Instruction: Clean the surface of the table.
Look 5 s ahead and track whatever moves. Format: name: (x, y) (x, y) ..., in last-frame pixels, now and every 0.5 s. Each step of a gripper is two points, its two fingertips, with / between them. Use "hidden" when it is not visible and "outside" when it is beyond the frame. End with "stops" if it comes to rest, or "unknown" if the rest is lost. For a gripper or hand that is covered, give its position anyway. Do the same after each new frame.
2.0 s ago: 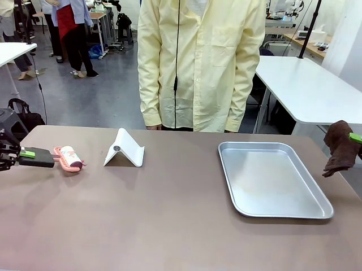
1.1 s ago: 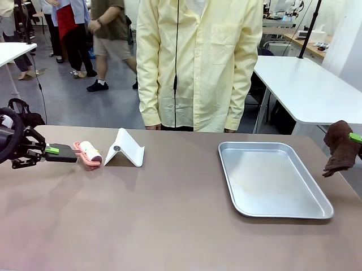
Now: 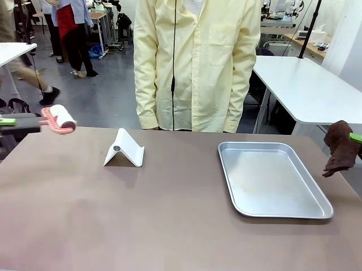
pink lint roller with black handle: (40, 121) (12, 163) (12, 168) (11, 174) (10, 180) (11, 179) (19, 167) (42, 142) (80, 122) (108, 117) (116, 122)
brown cloth: (342, 148) (342, 148) (342, 148) (342, 148) (342, 148) (341, 147) (315, 141) (256, 134) (216, 146) (201, 163) (202, 166)
robot's left gripper: (14, 124)/(15, 131) outside outside outside outside outside outside (2, 137)/(2, 143) (61, 110)/(58, 116) (98, 104)/(94, 109) (106, 114)/(101, 117)
robot's right gripper: (347, 139)/(349, 137) (347, 139)/(349, 137) (347, 139)/(349, 137) (347, 139)/(349, 137) (347, 139)/(349, 137) (347, 139)/(349, 137) (326, 131)/(328, 129) (256, 120)/(257, 118) (213, 135)/(213, 133) (197, 159)/(196, 157) (200, 155)/(199, 153)

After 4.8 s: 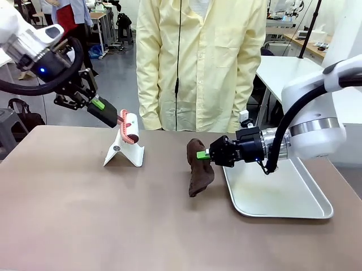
pink lint roller with black handle: (115, 120) (118, 126) (119, 128) (120, 129) (121, 133) (125, 137) (127, 138) (128, 140) stops
robot's left gripper: (104, 110)/(99, 114) (108, 117)/(104, 120) (112, 118)/(107, 122) (112, 118)/(107, 122) (112, 122)/(107, 125) (119, 126)/(113, 129) (120, 127)/(115, 129) (122, 128)/(117, 131) stops

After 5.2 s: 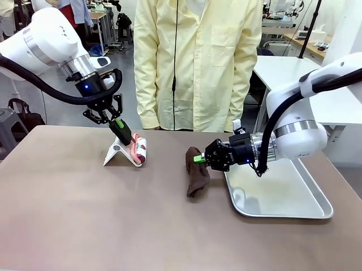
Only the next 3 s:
brown cloth: (197, 172) (198, 174) (199, 176) (202, 179) stops
robot's left gripper: (128, 123)/(108, 133) (123, 122)/(104, 131) (116, 112)/(95, 126) (102, 120)/(82, 135) (72, 139)/(56, 155) (18, 165)/(21, 185) (17, 143)/(32, 167)
robot's right gripper: (200, 168)/(194, 155) (198, 170)/(193, 157) (202, 172)/(194, 154) (206, 169)/(190, 155) (229, 160)/(205, 153) (240, 173)/(221, 154) (301, 160)/(302, 131)

